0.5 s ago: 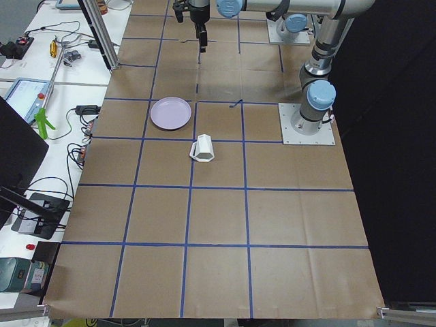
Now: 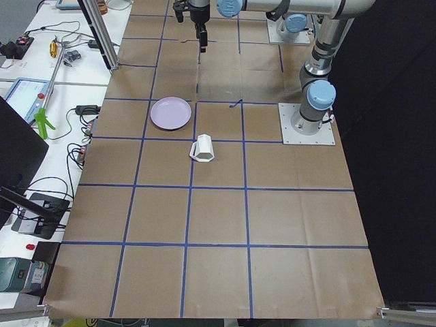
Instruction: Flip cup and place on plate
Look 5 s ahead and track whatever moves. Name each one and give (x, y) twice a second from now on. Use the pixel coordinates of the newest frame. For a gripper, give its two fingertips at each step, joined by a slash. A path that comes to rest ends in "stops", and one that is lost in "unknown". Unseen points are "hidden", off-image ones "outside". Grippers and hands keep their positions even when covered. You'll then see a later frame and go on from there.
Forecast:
white faceted cup: (202, 148) (202, 148) (202, 148) (202, 148) hidden hidden (202, 148) (201, 144) (200, 140) (199, 135) (192, 123)
robot gripper: (203, 48)/(203, 52) (198, 77)/(198, 82) (194, 106)/(193, 111) (191, 129)/(191, 135) (196, 131)/(197, 140) (201, 137)/(201, 146) (205, 146)/(205, 154) (205, 146)/(205, 152) (203, 142)/(203, 147) (201, 139)/(201, 141) (194, 124)/(194, 126)

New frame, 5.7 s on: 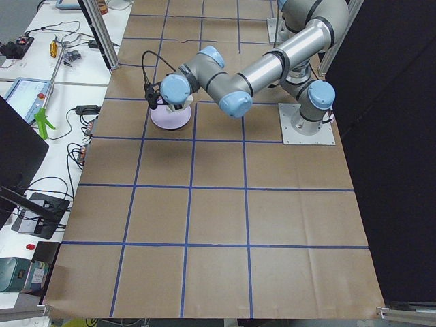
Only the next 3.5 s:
white faceted cup: (178, 99) (173, 93) (167, 87) (168, 93) (169, 101) (170, 107) stops
robot gripper: (178, 93)/(178, 95) (172, 86)/(172, 88) (166, 78)/(166, 80) (168, 84)/(168, 87) (170, 91)/(170, 94) (175, 93)/(175, 97) (194, 71)/(194, 75) (206, 58)/(206, 63)

